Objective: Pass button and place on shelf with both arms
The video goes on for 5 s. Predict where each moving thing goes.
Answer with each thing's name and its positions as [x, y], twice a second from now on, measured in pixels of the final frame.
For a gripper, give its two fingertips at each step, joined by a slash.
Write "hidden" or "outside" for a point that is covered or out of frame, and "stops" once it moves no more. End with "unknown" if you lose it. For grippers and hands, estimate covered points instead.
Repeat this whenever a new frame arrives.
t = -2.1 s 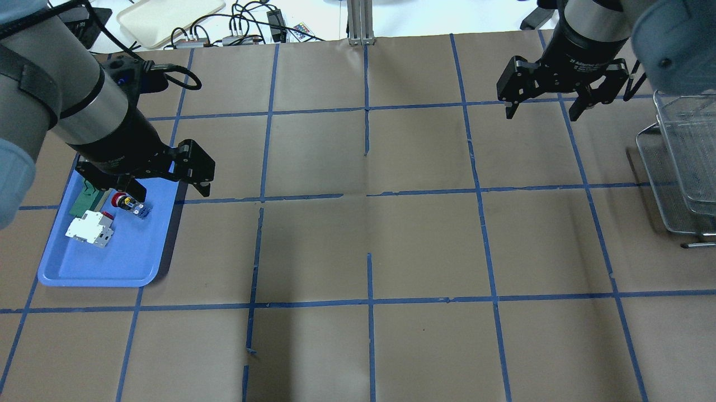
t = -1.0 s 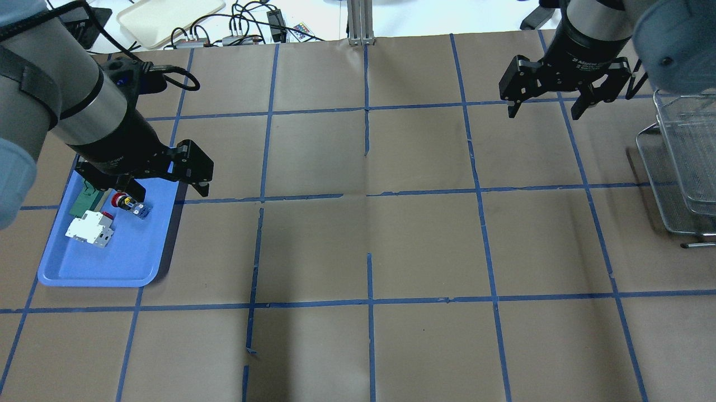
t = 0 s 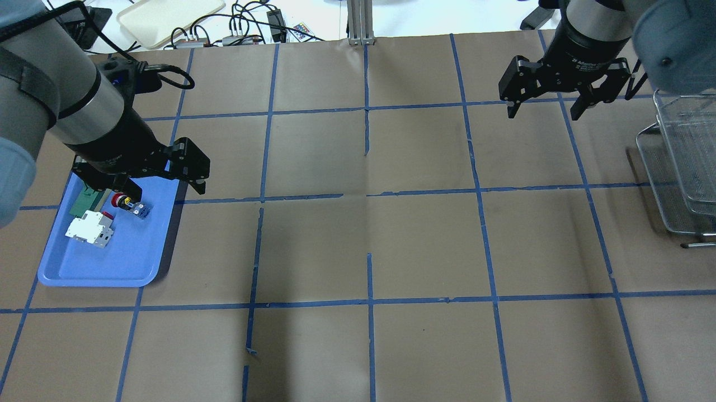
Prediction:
red-capped push button: [130, 204] [130, 204] [130, 204] [130, 204] [130, 204] [130, 204] [130, 204] [130, 204] [129, 204] [156, 190] [211, 164]
robot's left gripper: [136, 199]/[193, 185] [84, 202]/[130, 166] [62, 215]/[92, 174] [77, 206]/[99, 169] [97, 206]/[115, 171] [108, 203]/[126, 170] [109, 206]/[126, 176] [115, 210]/[129, 186] [120, 209]/[129, 195] [122, 202]/[130, 188] [187, 175]/[191, 159]
robot's right gripper: [513, 114]/[571, 116] [512, 115]/[570, 116] [512, 113]/[569, 114] [511, 115]/[568, 116] [511, 116]/[568, 117] [510, 117]/[567, 118] [510, 117]/[567, 118] [510, 116]/[567, 118] [511, 117]/[568, 118] [513, 115]/[571, 116] [529, 107]/[586, 100]

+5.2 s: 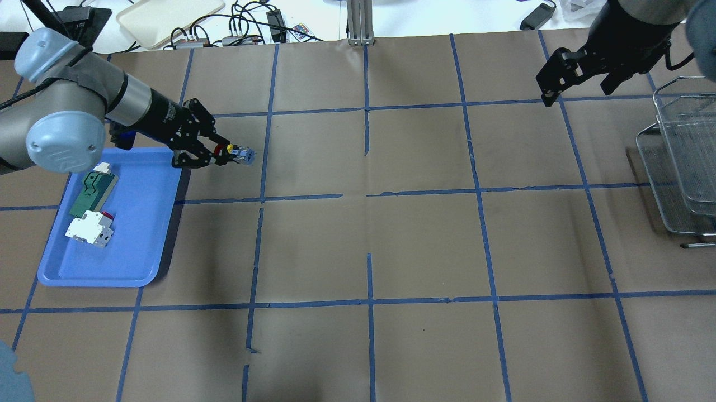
red-capped push button: [234, 153] [284, 142] [358, 132] [393, 119] [403, 113] [408, 107] [409, 104] stops
robot's left gripper: [224, 165]/[227, 148] [299, 154]/[299, 138] [353, 153]/[351, 136] [385, 138]/[381, 121] [393, 136]/[389, 118] [398, 131]/[394, 113] [399, 129]/[395, 111] [400, 127]/[395, 109] stops
robot's right gripper: [547, 101]/[602, 90] [578, 94]/[626, 77] [560, 95]/[591, 66] [541, 139]/[548, 91] [491, 157]/[484, 101] [466, 140]/[459, 82] [433, 146]/[432, 91] [421, 138]/[418, 85] [420, 130]/[418, 81] [418, 120]/[416, 89] [415, 113]/[414, 93]

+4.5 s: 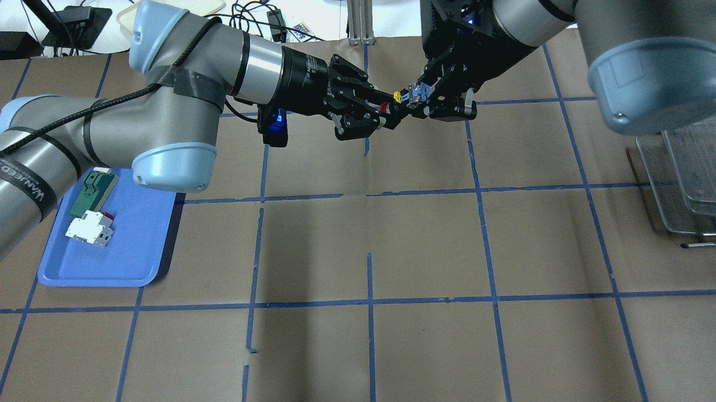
red-capped push button: [407, 99] [406, 100] [407, 101] [465, 94] [524, 86] hidden hidden hidden hidden hidden hidden
robot's left gripper: [398, 125]/[393, 107] [398, 123]/[393, 105] [397, 128]/[385, 94] [368, 120]/[356, 77] [272, 131]/[278, 82] [194, 162]/[232, 129] [155, 180]/[208, 159] [128, 182]/[186, 175] [137, 185]/[194, 183] [134, 181]/[191, 181] [132, 187]/[189, 186]
robot's right gripper: [417, 119]/[416, 90] [415, 113]/[414, 93] [415, 113]/[414, 93] [454, 110]/[453, 91] [606, 92]/[608, 76] outside outside outside outside outside [604, 55]/[638, 15]

